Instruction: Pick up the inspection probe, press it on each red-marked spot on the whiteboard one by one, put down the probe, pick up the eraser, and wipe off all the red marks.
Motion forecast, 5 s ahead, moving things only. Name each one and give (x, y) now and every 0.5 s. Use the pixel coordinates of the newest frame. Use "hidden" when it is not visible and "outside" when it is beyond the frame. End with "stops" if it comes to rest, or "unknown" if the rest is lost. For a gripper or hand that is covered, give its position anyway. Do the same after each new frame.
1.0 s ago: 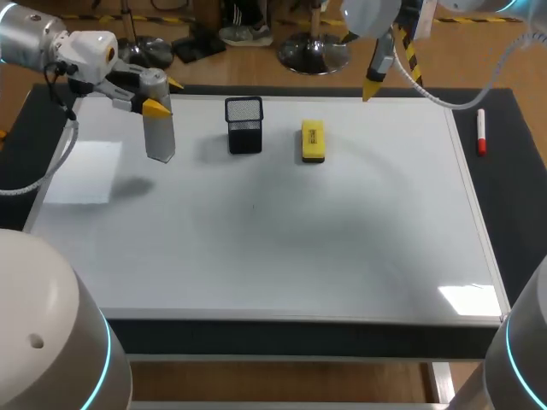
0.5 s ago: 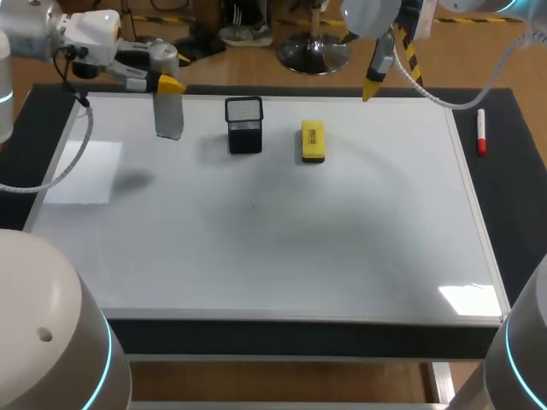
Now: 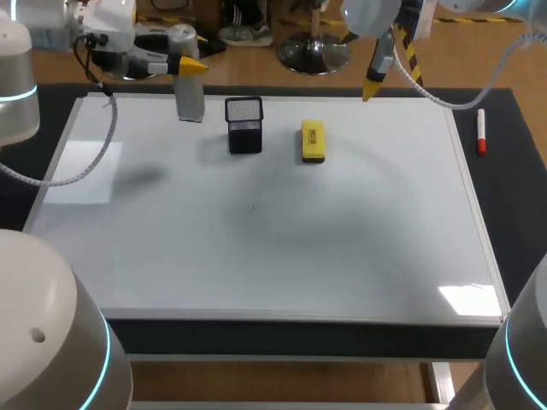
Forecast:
gray inspection probe: (187, 74) (206, 59) (222, 61) (230, 66) (237, 72) (241, 79) (242, 87) (243, 96) (243, 102) stops
robot's left gripper: (201, 52) (220, 35) (236, 35) (244, 41) (249, 45) (252, 52) (254, 64) (255, 73) (253, 80) stops

